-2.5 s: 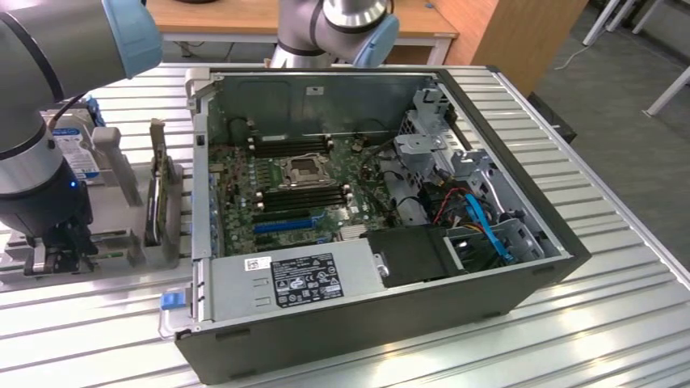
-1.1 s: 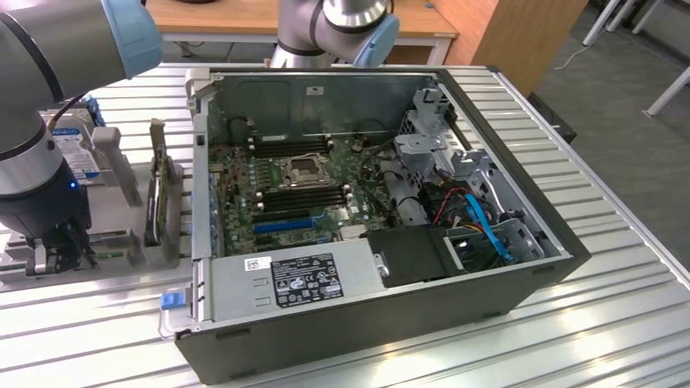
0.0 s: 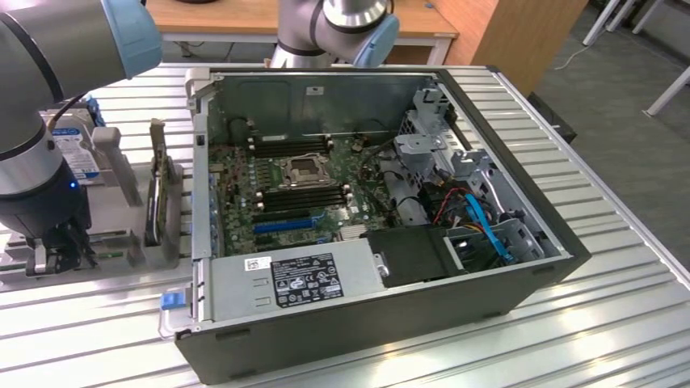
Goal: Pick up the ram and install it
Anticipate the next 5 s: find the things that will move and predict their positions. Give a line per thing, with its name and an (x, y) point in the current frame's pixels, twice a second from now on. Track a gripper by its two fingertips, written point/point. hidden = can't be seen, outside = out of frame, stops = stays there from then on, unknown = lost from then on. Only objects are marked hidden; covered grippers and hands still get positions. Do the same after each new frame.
green RAM stick: (67, 262) (64, 260) (61, 258) (54, 252) (42, 241) (30, 231) (19, 219) (14, 205) (9, 191) (3, 178) (0, 167)
gripper: (87, 262)/(86, 265) (87, 262)/(86, 265) (85, 260)/(85, 263) (79, 252)/(78, 254) (72, 242)/(71, 245) (64, 231)/(63, 234) (56, 220)/(55, 223) (47, 208)/(46, 211) (37, 195)/(36, 198) (26, 180)/(25, 183) (15, 165)/(13, 168)

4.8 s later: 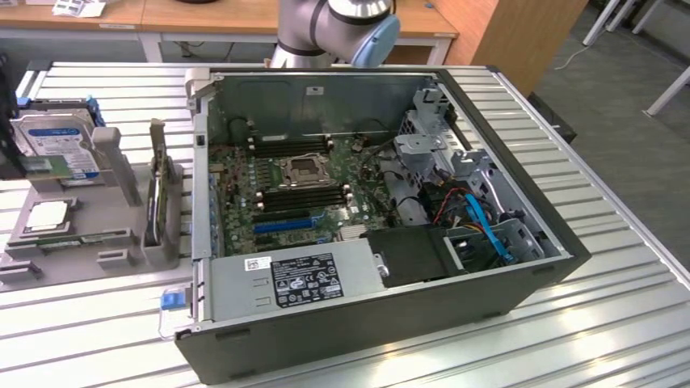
green RAM stick: (0, 169) (0, 166) (8, 164) (22, 163) (51, 160) (80, 158) (108, 156) (134, 155) (158, 153) (182, 151) (205, 149)
gripper: (20, 171)/(18, 174) (15, 164)/(13, 167) (34, 162)/(32, 165) (61, 161)/(60, 164) (87, 159)/(86, 162) (113, 157)/(112, 160) (137, 156)/(137, 159) (161, 154)/(160, 157) (184, 153)/(183, 156) (206, 152)/(206, 154) (227, 150)/(227, 153)

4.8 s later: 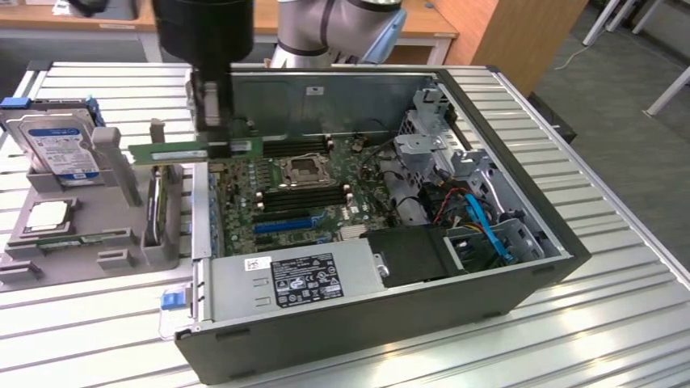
green RAM stick: (196, 150) (219, 149) (241, 147) (262, 146) (282, 145) (301, 144) (320, 143) (330, 142) stops
gripper: (219, 151)/(219, 153) (240, 149)/(240, 152) (260, 148)/(260, 150) (280, 147)/(280, 149) (299, 146)/(300, 148) (317, 144)/(318, 146) (335, 143)/(336, 145) (350, 141)/(351, 144) stops

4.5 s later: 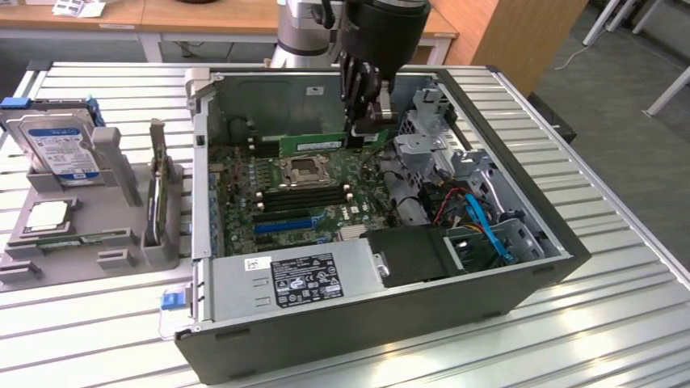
green RAM stick: (334, 141) (333, 139) (330, 134) (325, 126) (320, 123) (314, 121) (311, 125) (308, 128) (307, 131) (306, 136) (304, 141)
gripper: (350, 141)/(351, 144) (350, 141)/(351, 144) (347, 135)/(348, 137) (341, 125)/(342, 127) (336, 120)/(337, 122) (330, 120)/(331, 122) (327, 123)/(327, 125) (324, 126)/(324, 128) (323, 131)/(323, 133) (322, 136)/(323, 138) (321, 141)/(321, 143)

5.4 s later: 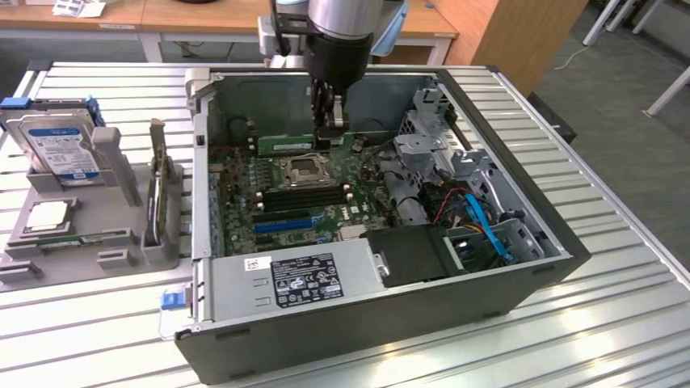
green RAM stick: (302, 144) (301, 150) (299, 156) (299, 160) (299, 163) (299, 166) (299, 169) (300, 174) (302, 180) (303, 184) (304, 187)
gripper: (319, 145)/(320, 147) (318, 149)/(318, 151) (317, 154)/(317, 156) (316, 158)/(316, 160) (316, 162)/(316, 164) (315, 164)/(316, 165) (315, 168)/(315, 170) (317, 171)/(317, 173) (318, 177)/(318, 179) (319, 182)/(319, 184) (319, 184)/(320, 186)

